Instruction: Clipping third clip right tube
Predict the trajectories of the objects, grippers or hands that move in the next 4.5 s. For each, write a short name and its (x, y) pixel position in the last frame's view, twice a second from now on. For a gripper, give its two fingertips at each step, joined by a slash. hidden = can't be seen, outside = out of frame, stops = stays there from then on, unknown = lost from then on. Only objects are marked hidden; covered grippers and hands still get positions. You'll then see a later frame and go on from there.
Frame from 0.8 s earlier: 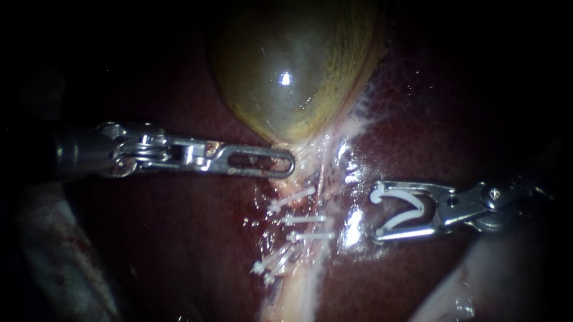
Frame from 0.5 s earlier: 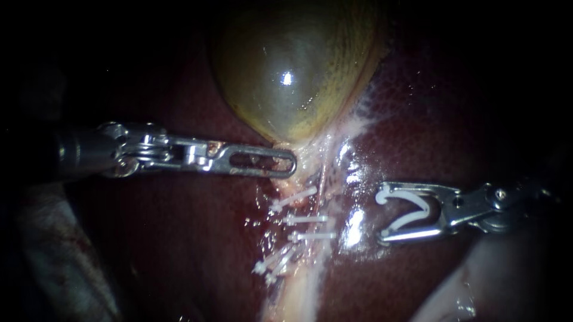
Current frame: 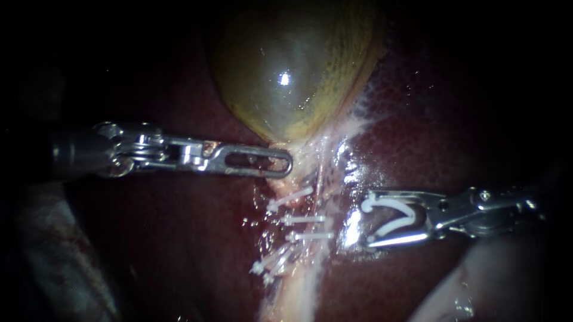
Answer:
white surgical clip: (391, 217) (377, 214) (362, 210) (347, 206) (334, 203) (321, 200) (312, 198) (304, 197) stops
left gripper: (291, 163)/(288, 166) (283, 161)/(280, 165) (278, 163)/(276, 167) (274, 166)/(271, 169) (273, 167)/(270, 171) (272, 169)/(270, 172) (272, 171)/(269, 174) stops
right gripper: (367, 197)/(367, 244) (353, 199)/(350, 237) (339, 196)/(334, 231) (326, 192)/(318, 226) (312, 190)/(306, 222) (299, 189)/(295, 220) (291, 189)/(290, 217) (284, 189)/(286, 214) (282, 188)/(285, 210) (281, 192)/(283, 201)

